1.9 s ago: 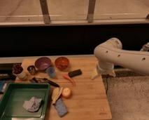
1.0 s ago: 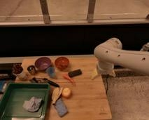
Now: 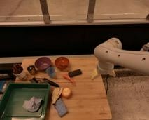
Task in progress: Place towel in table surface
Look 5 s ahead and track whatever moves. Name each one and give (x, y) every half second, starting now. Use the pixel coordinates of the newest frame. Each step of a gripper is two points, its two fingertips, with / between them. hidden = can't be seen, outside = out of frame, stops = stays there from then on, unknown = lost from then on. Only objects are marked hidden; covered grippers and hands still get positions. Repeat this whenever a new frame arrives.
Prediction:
robot's right gripper: (93, 79)/(111, 75) (86, 80)/(103, 74) (64, 83)/(81, 74) (60, 84)/(77, 74) (60, 84)/(77, 74) (44, 90)/(60, 76) (27, 98)/(42, 81) (25, 103)/(39, 86) (24, 104)/(38, 88) (25, 106)/(37, 90) (27, 110)/(39, 94)

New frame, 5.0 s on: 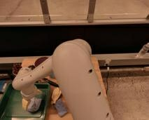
crumpled grey towel: (34, 105) (34, 105) (34, 105) (32, 103) (28, 100) (30, 93) (36, 85) (44, 79) (50, 77) (57, 76) (68, 72)
robot's right gripper: (27, 110)/(39, 94) (28, 111)/(40, 96) (30, 111)/(39, 100) (33, 106)/(35, 105) (32, 103)/(33, 102) (27, 98)/(28, 96) (35, 87)/(36, 86) (53, 81)/(54, 80) (59, 80)/(60, 80) (60, 80)/(61, 79) (71, 76)/(72, 76)

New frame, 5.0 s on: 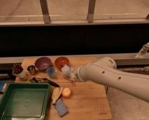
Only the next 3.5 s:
crumpled grey towel: (68, 72) (75, 71) (76, 72) (77, 75) (79, 81) (80, 87) (79, 88) (77, 89)
robot's right gripper: (71, 76)/(72, 76) (77, 74)/(78, 74) (78, 75)/(79, 75) (79, 76)/(80, 76) (81, 85)/(82, 85) (80, 91)/(83, 91) (75, 91)/(86, 90) (71, 90)/(83, 88)

